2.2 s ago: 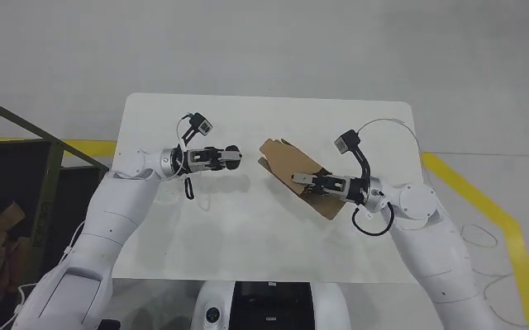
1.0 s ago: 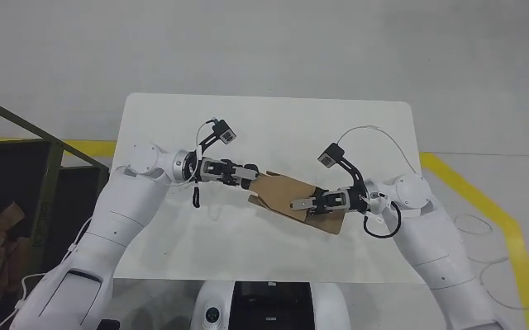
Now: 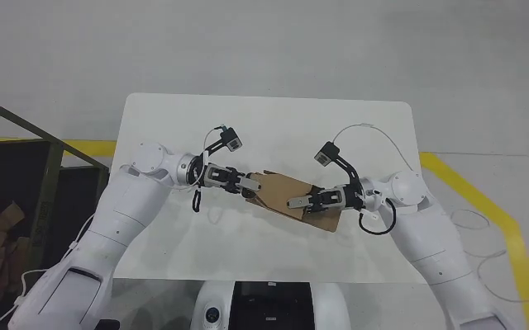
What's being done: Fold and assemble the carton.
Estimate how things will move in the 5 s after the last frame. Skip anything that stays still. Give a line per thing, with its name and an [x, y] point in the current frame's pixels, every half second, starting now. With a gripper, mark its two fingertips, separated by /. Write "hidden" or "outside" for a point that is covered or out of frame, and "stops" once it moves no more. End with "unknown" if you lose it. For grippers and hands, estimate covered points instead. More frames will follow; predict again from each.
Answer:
brown cardboard carton: [293, 200] [283, 194] [284, 189] [293, 190] [291, 189] [289, 192] [285, 192] [289, 190] [291, 191] [287, 195] [288, 195]
robot's left gripper: [262, 188]/[261, 188] [259, 184]/[259, 184] [256, 178]/[255, 178] [256, 178]/[256, 178] [257, 179]/[257, 178] [255, 175]/[240, 163] [258, 171]/[238, 156] [257, 173]/[237, 155] [259, 172]/[237, 153] [267, 171]/[243, 152] [276, 178]/[256, 159]
robot's right gripper: [287, 204]/[287, 204] [303, 190]/[292, 196] [300, 181]/[289, 185] [293, 180]/[289, 182] [291, 181]/[291, 181] [291, 184]/[291, 184] [289, 185]/[289, 185] [291, 181]/[291, 181] [290, 183]/[290, 183] [282, 186]/[282, 186] [281, 184]/[281, 184]

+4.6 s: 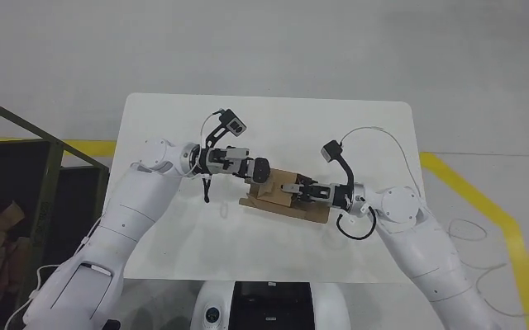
brown cardboard carton: [287, 196] [288, 195] [294, 189] [291, 190] [288, 191] [285, 192] [282, 196] [277, 201] [274, 205] [276, 203] [286, 193]
robot's left gripper: [270, 172]/[246, 153] [276, 178]/[257, 159] [270, 168]/[247, 150] [260, 168]/[237, 150] [263, 169]/[239, 151] [265, 166]/[243, 147] [260, 162]/[236, 143] [261, 161]/[236, 142] [267, 166]/[244, 146] [268, 165]/[245, 146] [260, 164]/[236, 146]
robot's right gripper: [281, 186]/[281, 186] [281, 183]/[281, 183] [290, 177]/[290, 178] [297, 171]/[297, 171] [291, 179]/[291, 179] [280, 189]/[280, 189] [281, 191]/[281, 191] [275, 198]/[275, 198] [273, 199]/[273, 199] [276, 193]/[276, 193] [286, 184]/[286, 184]

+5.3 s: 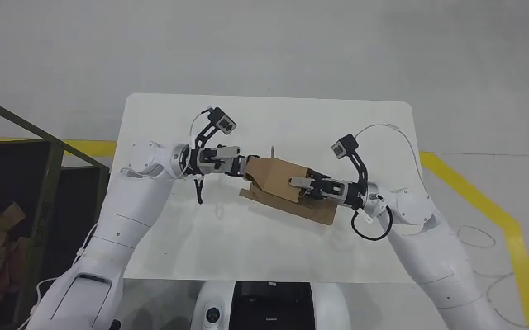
brown cardboard carton: [289, 189] [296, 181] [298, 177] [301, 172] [303, 167] [303, 164] [309, 163] [308, 162] [308, 154] stops
robot's left gripper: [262, 169]/[237, 152] [265, 173]/[242, 153] [267, 178]/[244, 158] [268, 179]/[246, 160] [275, 183]/[255, 163] [274, 181]/[255, 161] [257, 172]/[237, 152] [257, 173]/[239, 151] [268, 183]/[250, 158] [269, 183]/[253, 160] [265, 194]/[258, 174]
robot's right gripper: [289, 180]/[289, 180] [295, 172]/[295, 172] [297, 167]/[297, 167] [300, 159]/[300, 160] [300, 156]/[300, 156] [299, 156]/[299, 156] [310, 151]/[310, 151] [312, 150]/[311, 150] [312, 143]/[312, 143] [314, 139]/[314, 139] [311, 143]/[311, 143]

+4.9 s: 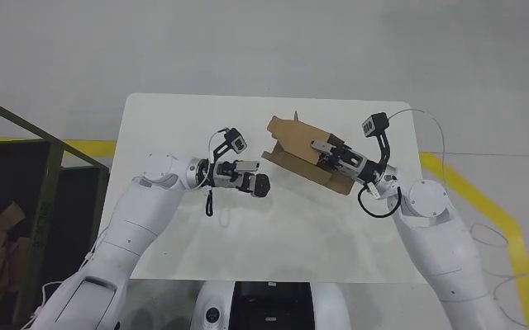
brown cardboard carton: [309, 154] [307, 157] [308, 152] [309, 151] [309, 150] [302, 163] [297, 174] stops
robot's left gripper: [269, 187]/[257, 165] [275, 205]/[266, 186] [279, 208]/[277, 197] [284, 195]/[284, 195] [265, 185]/[265, 185] [261, 168]/[261, 168] [266, 162]/[266, 162] [268, 167]/[268, 167] [273, 169]/[272, 169] [277, 169]/[277, 168] [282, 172]/[276, 161]
robot's right gripper: [312, 142]/[312, 142] [308, 144]/[308, 145] [310, 140]/[310, 140] [309, 141]/[309, 141] [315, 138]/[314, 138] [307, 155]/[307, 155] [302, 163]/[302, 164] [305, 159]/[305, 159] [306, 159]/[306, 159] [302, 162]/[302, 163] [303, 163]/[303, 163]

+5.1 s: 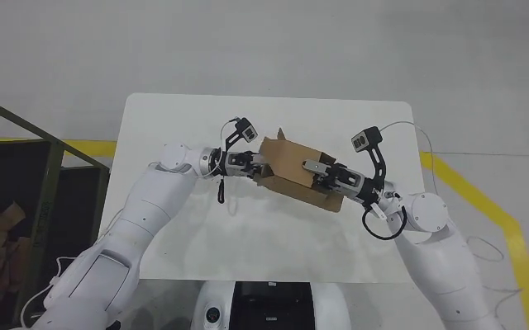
brown cardboard carton: [301, 172] [303, 171] [317, 163] [313, 165] [310, 165] [306, 165] [314, 162] [322, 157] [321, 155] [314, 164] [307, 169]
robot's left gripper: [281, 174]/[272, 159] [279, 172]/[264, 153] [270, 179]/[258, 160] [283, 190]/[272, 169] [286, 189]/[276, 167] [289, 190]/[279, 168] [287, 187]/[276, 165] [281, 189]/[270, 169] [287, 194]/[275, 173] [288, 189]/[277, 165] [287, 188]/[277, 164]
robot's right gripper: [303, 163]/[303, 163] [307, 160]/[306, 161] [321, 150]/[321, 150] [316, 152]/[316, 152] [313, 155]/[313, 156] [310, 157]/[310, 158] [319, 153]/[318, 153] [329, 147]/[328, 148] [328, 145]/[328, 145] [315, 156]/[315, 156] [310, 162]/[310, 162]

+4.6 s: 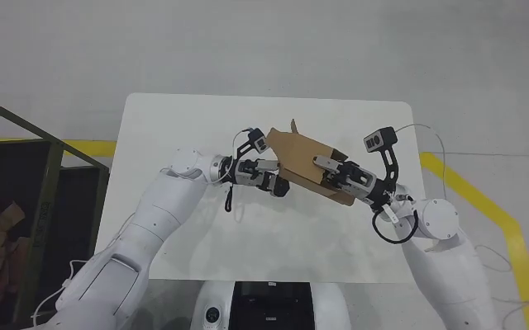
brown cardboard carton: [312, 167] [306, 170] [310, 167] [311, 181] [301, 202] [300, 201] [305, 191] [305, 186] [309, 184] [311, 185] [313, 186]
robot's left gripper: [288, 188]/[277, 164] [288, 190]/[278, 166] [288, 187]/[277, 164] [277, 177]/[265, 154] [280, 178]/[271, 155] [285, 179]/[275, 157] [282, 183]/[272, 161] [286, 190]/[277, 168] [288, 189]/[278, 166] [280, 183]/[268, 161] [275, 176]/[262, 155]
robot's right gripper: [314, 158]/[314, 158] [308, 162]/[308, 163] [311, 160]/[310, 160] [313, 173]/[313, 173] [302, 203]/[302, 203] [301, 193]/[301, 193] [305, 181]/[305, 182] [306, 177]/[306, 177] [309, 174]/[309, 174] [313, 176]/[312, 176] [313, 177]/[313, 177]

